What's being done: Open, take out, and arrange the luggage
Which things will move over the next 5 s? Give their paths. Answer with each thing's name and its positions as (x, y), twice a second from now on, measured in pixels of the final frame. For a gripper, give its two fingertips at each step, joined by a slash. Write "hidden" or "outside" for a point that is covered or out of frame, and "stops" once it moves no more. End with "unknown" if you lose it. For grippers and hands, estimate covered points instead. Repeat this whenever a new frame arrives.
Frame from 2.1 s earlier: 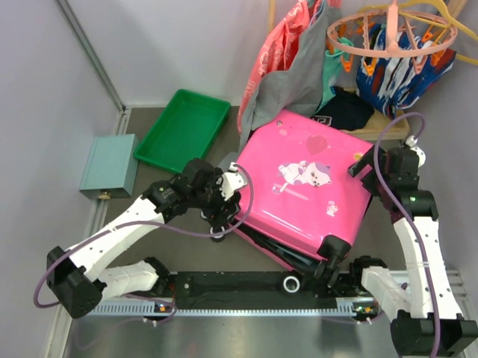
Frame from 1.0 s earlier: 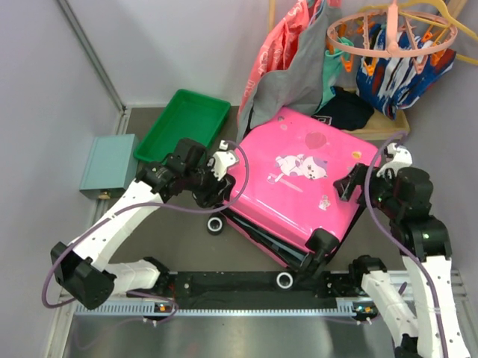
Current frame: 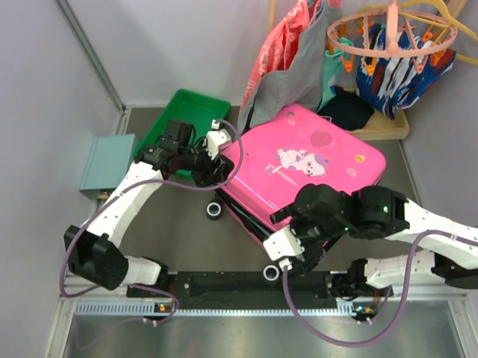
pink suitcase: (297, 184) (297, 184) (297, 184) (296, 183) (293, 175) (286, 173) (280, 172) (279, 172) (279, 172) (280, 169) (280, 166)
orange tie-dye garment: hidden hidden hidden hidden (284, 188) (273, 183) (267, 179) stops
robot's left gripper: (215, 167)/(222, 178) (215, 166)/(223, 177) (216, 166)/(223, 177) (209, 150)/(222, 171) (210, 140)/(221, 167) (193, 135)/(209, 162) (192, 136)/(208, 166) (199, 122)/(208, 156) (204, 126)/(208, 147) stops
robot's right gripper: (295, 254)/(278, 223) (307, 266)/(286, 239) (304, 261)/(293, 249) (293, 249)/(283, 235) (259, 201)/(251, 184) (233, 163)/(230, 145) (210, 147)/(209, 129) (207, 143)/(206, 125) (206, 143)/(205, 125) (207, 146)/(206, 123) (231, 147)/(240, 108)

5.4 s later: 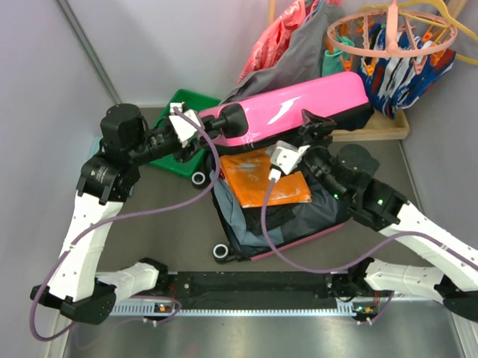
pink suitcase: (281, 164) (280, 157) (280, 155) (280, 155) (276, 148) (274, 144) (275, 145) (279, 149) (282, 148) stops
orange tie-dye garment: (265, 177) (264, 176) (264, 176) (264, 177) (265, 177) (265, 177) (266, 181) (269, 194) (270, 193) stops
white cloth with red flowers: (260, 177) (259, 177) (259, 177) (259, 177) (259, 177) (259, 177) (261, 180) (264, 193) (265, 192) stops
robot's left gripper: (201, 122)/(210, 138) (197, 106)/(207, 122) (197, 91)/(208, 107) (193, 86)/(205, 99) (187, 74)/(200, 86) (186, 74)/(199, 86) (187, 75)/(199, 86) (193, 83)/(204, 95) (192, 66)/(204, 77) (195, 60)/(208, 71) (184, 60)/(203, 69)
robot's right gripper: (286, 138)/(302, 110) (299, 89)/(299, 88) (301, 87)/(302, 86) (294, 88)/(295, 86) (255, 139)/(267, 103) (284, 262)/(271, 231) (282, 260)/(281, 255) (264, 281)/(263, 280) (259, 273)/(259, 273) (245, 260)/(245, 259) (253, 271)/(253, 271)

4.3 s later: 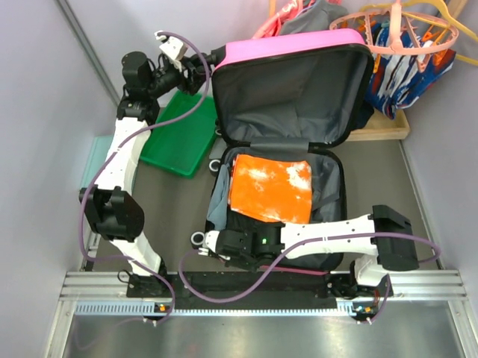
pink suitcase: (284, 145) (282, 144) (280, 146) (279, 148) (278, 148) (278, 148) (278, 148) (277, 148) stops
green plastic tray: (183, 133) (183, 133) (183, 133) (183, 133) (183, 133) (183, 133) (183, 133) (181, 133) (178, 134) (175, 136) (170, 166)
robot's left gripper: (198, 62)/(210, 73) (188, 59)/(204, 69) (173, 61)/(197, 71) (159, 63)/(186, 75) (151, 72)/(177, 85) (149, 87)/(173, 100) (163, 148)/(178, 160) (164, 154)/(168, 173) (171, 173)/(170, 179) (175, 169)/(174, 171) (175, 204)/(175, 206)
robot's right gripper: (246, 261)/(246, 260) (248, 266)/(248, 265) (254, 273)/(254, 272) (257, 280)/(255, 271) (258, 286)/(256, 270) (259, 291)/(255, 261) (259, 285)/(255, 253) (260, 275)/(257, 243) stops

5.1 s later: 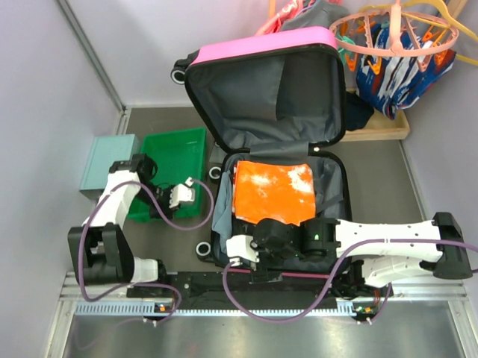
green plastic tray: (169, 175) (166, 183) stops
robot's left gripper: (173, 217)/(173, 219) (173, 223)/(173, 237) (178, 179)/(186, 187) (236, 171)/(245, 177) (239, 176)/(253, 182) (227, 175)/(244, 182) (241, 181)/(243, 183) (244, 175)/(247, 177) (244, 171)/(246, 172) (241, 178)/(242, 180) (233, 171)/(246, 180)
robot's right gripper: (260, 272)/(256, 240) (253, 245)/(259, 215) (284, 184)/(310, 178) (299, 184)/(322, 192) (292, 190)/(313, 198) (295, 190)/(302, 193) (299, 191)/(300, 191) (304, 186)/(306, 186) (306, 181)/(307, 181) (299, 191)/(303, 192) (303, 196)/(303, 196)

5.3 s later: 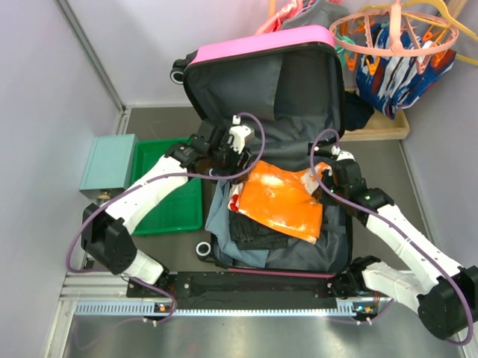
orange tie-dye garment: (281, 200) (284, 200) (287, 201) (290, 202) (291, 193) (296, 203) (298, 204) (299, 205) (300, 203) (296, 194) (265, 175)
robot's left gripper: (235, 169)/(248, 178) (247, 182)/(258, 191) (255, 185)/(265, 195) (263, 188)/(263, 188) (261, 177)/(261, 177) (258, 189)/(267, 197) (255, 184)/(269, 194) (269, 195)/(273, 197) (272, 192)/(272, 192) (272, 186)/(272, 186) (239, 161)/(239, 161)
robot's right gripper: (316, 194)/(317, 194) (318, 194)/(318, 194) (319, 195)/(320, 195) (323, 196)/(323, 197) (325, 185)/(325, 185) (331, 195)/(331, 195) (334, 195)/(334, 195) (334, 197)/(334, 197) (333, 197)/(334, 197) (333, 189)/(334, 189) (306, 159)/(307, 159)

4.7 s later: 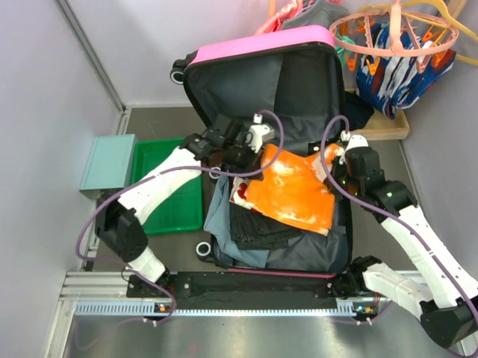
pink suitcase: (273, 148) (273, 148) (273, 148) (273, 148) (273, 148) (273, 148) (272, 148) (272, 148) (273, 147) (276, 147) (287, 151)
orange tie-dye garment: (293, 189) (239, 162) (179, 176) (169, 179) (165, 183) (164, 183) (169, 177) (171, 174) stops
robot's left gripper: (262, 177)/(262, 177) (207, 156)/(207, 156) (152, 174)/(152, 174) (141, 175)/(141, 175) (137, 177)/(144, 179) (135, 161)/(143, 163) (187, 165)/(189, 165) (190, 160)/(194, 161) (195, 147)/(199, 148) (194, 144)/(201, 145) (213, 151)/(226, 160)
robot's right gripper: (328, 180)/(329, 180) (267, 151)/(268, 151) (194, 162)/(195, 162) (181, 167)/(182, 167) (184, 172)/(189, 170) (183, 165)/(193, 158) (221, 157)/(225, 155) (243, 170)/(248, 168) (269, 168)/(275, 166) (293, 182)/(306, 183) (299, 194)/(313, 199)

